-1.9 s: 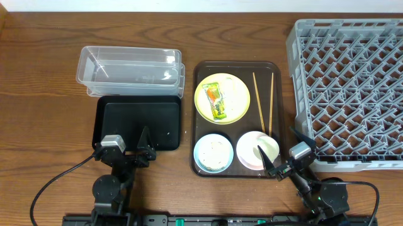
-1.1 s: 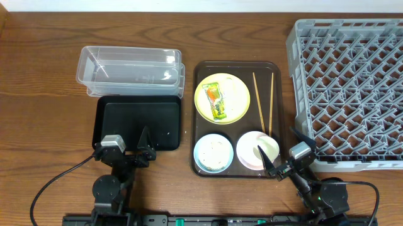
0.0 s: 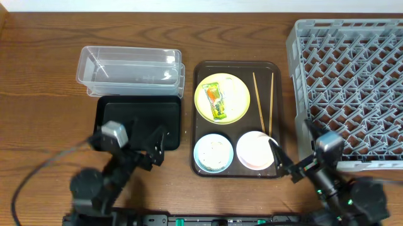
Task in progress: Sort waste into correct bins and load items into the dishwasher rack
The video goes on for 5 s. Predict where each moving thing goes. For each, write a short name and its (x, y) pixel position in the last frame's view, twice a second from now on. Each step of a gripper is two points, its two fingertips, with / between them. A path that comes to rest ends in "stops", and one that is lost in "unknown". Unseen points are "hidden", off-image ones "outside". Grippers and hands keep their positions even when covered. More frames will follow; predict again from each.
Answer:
white cup: (262, 149) (262, 149) (262, 149) (262, 149) (262, 149) (259, 146) (250, 132) (230, 113) (220, 106) (220, 111) (259, 108)
pink bowl: (256, 151) (256, 151) (256, 151) (256, 151) (256, 151) (258, 152) (266, 157) (269, 159) stops
robot's left gripper: (136, 119)/(163, 126) (142, 109)/(169, 104) (153, 124)/(179, 120) (159, 130)/(186, 130) (210, 126)/(229, 131) (249, 144)/(262, 150) (248, 141)/(249, 142) (206, 99)/(207, 99) (209, 109)/(210, 109) stops
robot's right gripper: (270, 140)/(303, 121) (253, 111)/(284, 95) (244, 108)/(272, 99) (258, 116)/(285, 113) (293, 116)/(320, 122) (295, 113)/(322, 123) (292, 113)/(322, 124) (260, 121)/(282, 104) (235, 134)/(239, 100) (221, 132)/(223, 102) (224, 126)/(225, 104)

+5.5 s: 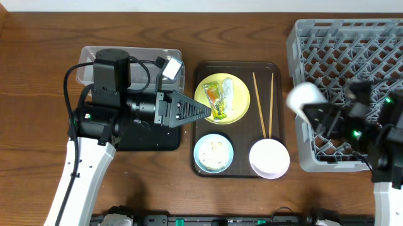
white cup: (308, 102) (333, 133) (329, 144) (330, 149) stops
yellow-green snack wrapper: (215, 101) (215, 101) (215, 101) (215, 101) (215, 101) (215, 101) (218, 102) (199, 71) (160, 59) (159, 73) (159, 73)
robot's left gripper: (208, 111)/(211, 111) (208, 111)/(211, 111) (208, 110)/(211, 110) (204, 104)/(215, 103) (206, 104)/(222, 104) (206, 101)/(218, 101) (216, 107)/(217, 107) (186, 74)/(186, 74) (150, 62)/(170, 55) (200, 84)/(219, 83) (216, 99)/(234, 99)
robot's right gripper: (307, 108)/(321, 113) (334, 139)/(351, 151) (321, 132)/(349, 152) (306, 110)/(329, 121) (289, 112)/(308, 114) (283, 115)/(302, 115) stops

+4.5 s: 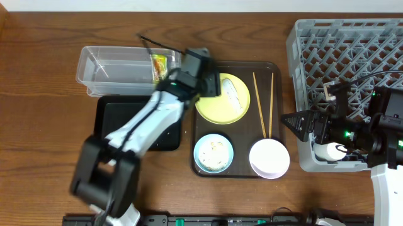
crumpled white napkin: (232, 95) (232, 95) (232, 95) (219, 85) (206, 76) (198, 70) hidden hidden (157, 73) stops
light blue bowl: (213, 153) (213, 153) (213, 153) (213, 153) (213, 153) (213, 153) (213, 153) (213, 153) (213, 153) (213, 153) (191, 128)
rice and food scraps: (213, 154) (213, 154) (213, 154) (213, 154) (213, 154) (213, 154) (213, 154) (213, 154) hidden hidden (182, 124)
robot's left gripper: (200, 84)/(219, 83) (216, 99)/(234, 99) (217, 98)/(234, 98) (223, 93)/(236, 92) (222, 96)/(223, 96) (166, 60)/(167, 60) (157, 77)/(177, 73) (196, 133)/(210, 135) (231, 160)/(241, 163) (232, 160)/(233, 160) (208, 123)/(209, 123)
robot's right gripper: (282, 118)/(301, 117) (283, 118)/(302, 118) (283, 118)/(303, 118) (283, 118)/(303, 118) (283, 118)/(303, 118) (283, 118)/(303, 118) (284, 118)/(305, 118) (292, 113)/(317, 118) stops

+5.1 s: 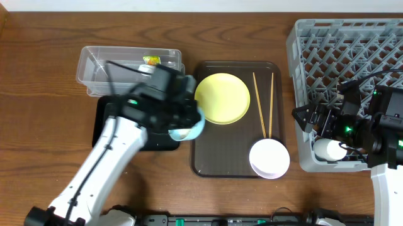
light blue bowl: (185, 122) (167, 115) (162, 111) (160, 111) (158, 112) (160, 115) (186, 131) (212, 147) (223, 157) (220, 155) (220, 155)
rice and food scraps: (182, 124) (158, 129) (148, 128) stops
robot's left gripper: (199, 119)/(200, 119) (165, 109)/(165, 109) (157, 104)/(157, 104) (153, 104)/(153, 103) (151, 104)/(151, 104) (150, 103)/(150, 103) (181, 119)/(182, 119) (227, 149)/(228, 149) (203, 146)/(222, 148) (168, 127)/(191, 126) (160, 130)/(190, 129)
robot's right gripper: (294, 112)/(320, 119) (294, 112)/(320, 119) (294, 112)/(320, 119) (294, 111)/(320, 119) (294, 111)/(320, 119) (294, 111)/(320, 119) (294, 111)/(320, 119) (294, 114)/(319, 122) (293, 118)/(318, 126) (263, 144)/(288, 142) (263, 122)/(283, 120)

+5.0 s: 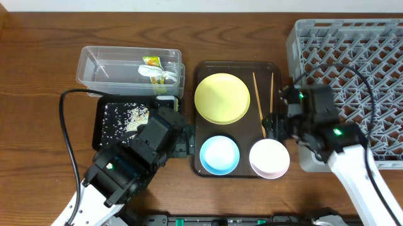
wooden chopstick: (259, 105) (259, 105) (271, 98) (291, 85) (311, 73) (317, 79) (318, 87) hidden hidden hidden (318, 87)
robot's right gripper: (263, 122)/(283, 120) (254, 112)/(271, 111) (257, 112)/(266, 111) (264, 111)/(264, 111) (308, 82)/(308, 82) (323, 85)/(324, 85) (318, 80)/(333, 80) (321, 87)/(321, 87) (278, 96)/(293, 96) (268, 111)/(282, 112) (272, 114)/(272, 114)

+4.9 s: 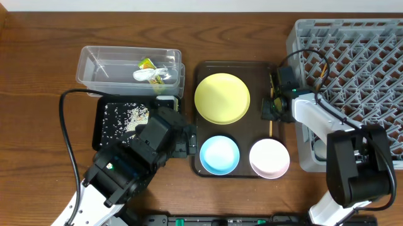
pink bowl: (269, 159) (269, 159) (269, 159) (269, 159) (269, 159) (269, 159) (269, 159) (266, 153) (271, 132) (345, 91) (368, 76)
wooden chopstick: (271, 105) (284, 77) (326, 64) hidden (307, 83) stops
robot's right gripper: (272, 114)/(272, 114) (285, 90)/(285, 90) (324, 79)/(324, 79) (305, 77)/(326, 78) (265, 112)/(280, 110) (275, 145)/(291, 145) (282, 155)/(290, 155) (283, 159)/(283, 159) (293, 131)/(293, 131) (364, 92)/(364, 92) (380, 105)/(380, 105)

